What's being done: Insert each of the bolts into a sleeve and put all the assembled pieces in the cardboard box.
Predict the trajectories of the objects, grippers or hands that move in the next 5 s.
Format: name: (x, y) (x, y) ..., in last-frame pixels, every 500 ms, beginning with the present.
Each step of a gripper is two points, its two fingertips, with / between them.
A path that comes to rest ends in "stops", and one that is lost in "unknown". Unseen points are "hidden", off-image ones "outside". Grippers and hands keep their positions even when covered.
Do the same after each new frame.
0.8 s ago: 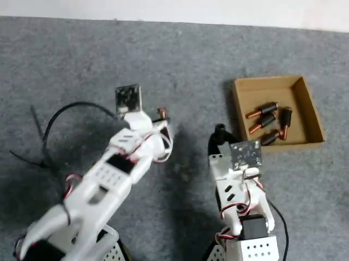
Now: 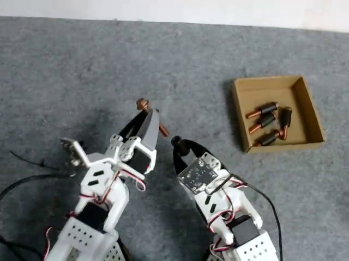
copper bolt: (154, 118) (162, 125) (163, 128) (163, 129) (152, 121) (155, 126) (155, 125) (154, 125) (154, 125) (155, 127) (157, 130)
black sleeve: (180, 146) (181, 146) (181, 142) (178, 144) (173, 145) (174, 146) (174, 145) (173, 144) (171, 145) stops
left gripper: (146, 111)/(156, 110) (153, 116)/(163, 117) (154, 120)/(164, 120) (154, 120)/(164, 120) (142, 113)/(152, 113) (147, 117)/(156, 117) (146, 116)/(155, 116) (145, 115)/(155, 115) (144, 115)/(154, 115) (146, 116)/(155, 116) (148, 120)/(158, 120)
right gripper: (176, 149)/(185, 140) (176, 149)/(185, 140) (173, 147)/(184, 135) (171, 148)/(181, 136) (167, 148)/(178, 139) (167, 148)/(178, 138) (167, 147)/(177, 137) (166, 147)/(177, 136) (165, 147)/(175, 137) stops

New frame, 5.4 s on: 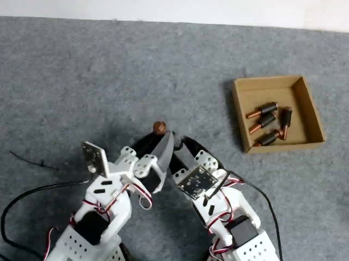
copper bolt: (170, 141) (170, 142) (187, 138) (211, 134) (248, 134) (264, 124) (267, 128) (268, 130) hidden (268, 130) (268, 130)
black sleeve: (173, 145) (172, 144) (188, 138) (210, 133) (248, 134) (264, 123) (269, 126) (272, 128) hidden (272, 128) (272, 128)
left gripper: (159, 132)/(171, 132) (159, 132)/(171, 130) (140, 121)/(154, 117) (123, 114)/(137, 109) (120, 123)/(126, 122) (120, 123)/(126, 122) (120, 123)/(126, 122) (120, 123)/(126, 122) (120, 125)/(126, 124) (120, 143)/(125, 143) (118, 175)/(124, 177)
right gripper: (169, 148)/(184, 136) (170, 147)/(184, 135) (183, 140)/(196, 130) (203, 133)/(215, 126) (240, 130)/(254, 130) (256, 123)/(269, 124) (261, 122)/(274, 129) (257, 125)/(274, 132) (242, 132)/(269, 135) (235, 150)/(263, 154) (230, 181)/(251, 183)

